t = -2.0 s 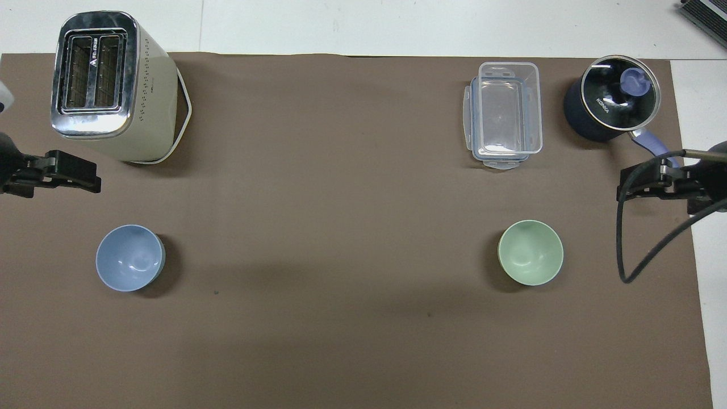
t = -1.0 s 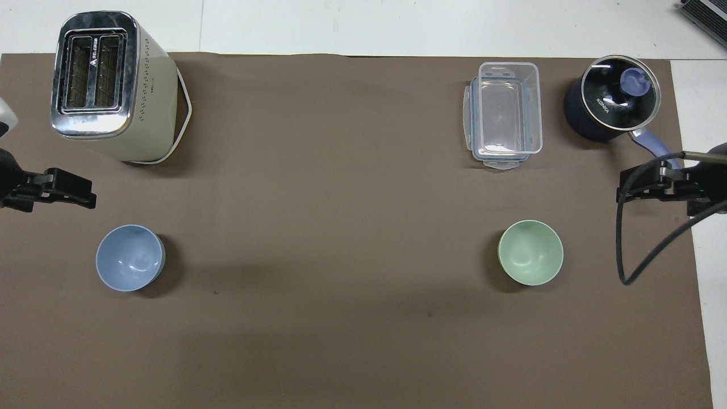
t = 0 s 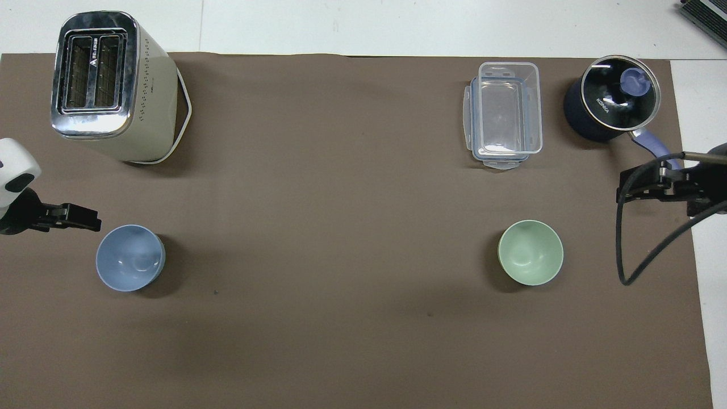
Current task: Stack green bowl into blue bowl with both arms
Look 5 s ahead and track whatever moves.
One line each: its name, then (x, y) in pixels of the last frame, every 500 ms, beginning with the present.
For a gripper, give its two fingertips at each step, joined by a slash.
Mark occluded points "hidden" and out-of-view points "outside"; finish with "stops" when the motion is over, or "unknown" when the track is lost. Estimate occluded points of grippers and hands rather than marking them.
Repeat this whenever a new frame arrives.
blue bowl: (129, 258) (129, 258) (129, 258) (135, 257) (129, 246) (154, 231) (241, 240) (311, 264) (342, 283) stops
robot's left gripper: (94, 224)/(45, 225) (108, 243)/(64, 244) (118, 258)/(92, 259) (108, 258)/(105, 258) (98, 249)/(96, 249) (126, 234)/(123, 234) (207, 240)/(205, 240) (281, 264)/(279, 264) (316, 285)/(313, 286) (327, 271)/(293, 276) (268, 220)/(224, 229)

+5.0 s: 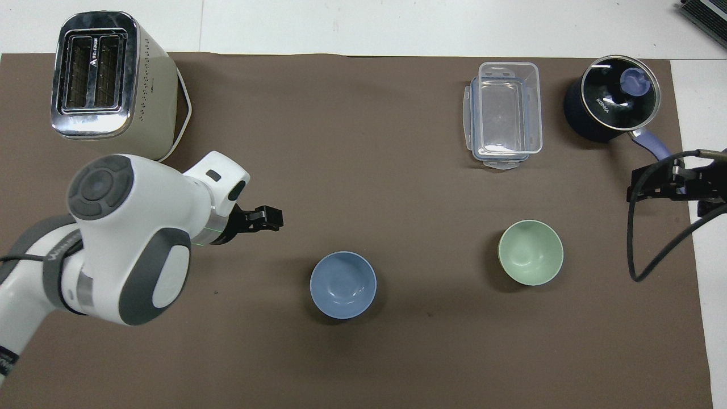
green bowl: (530, 252) (530, 252) (530, 252) (530, 252) (530, 252) (530, 252) (530, 252) (530, 253) (526, 256) (452, 270) (379, 285)
robot's left gripper: (276, 224)/(231, 233) (184, 184)/(133, 192) (122, 179)/(65, 183) (105, 179)/(44, 182) (108, 173)/(47, 176) stops
robot's right gripper: (704, 209)/(636, 196) (702, 209)/(635, 196) (692, 211)/(628, 202) (651, 217)/(597, 211) (615, 231)/(571, 230) (592, 242)/(553, 244) (578, 247)/(546, 253) (560, 251)/(556, 252) (555, 248)/(553, 248) (481, 261)/(479, 261) (414, 279)/(412, 280)

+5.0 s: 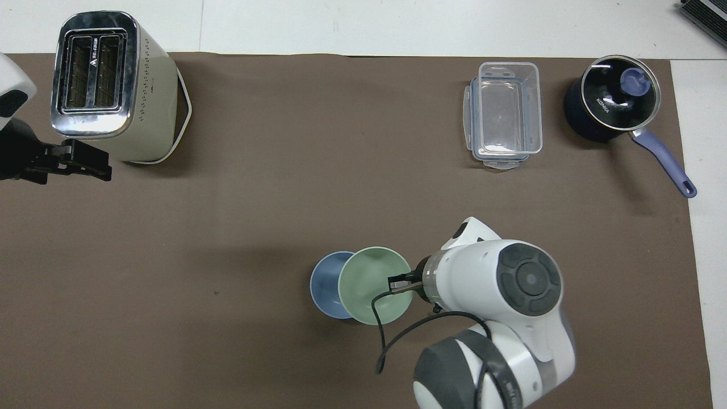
green bowl: (376, 285) (356, 284) (344, 283) stops
robot's right gripper: (411, 280)/(409, 280) (386, 276)/(384, 276) (378, 285)/(376, 285) (376, 278)/(374, 278) (388, 274)/(361, 277) (436, 246)/(395, 243) (551, 208)/(502, 195) (678, 203)/(614, 187) (689, 189)/(622, 175) (684, 204)/(616, 190) (683, 208)/(615, 197)

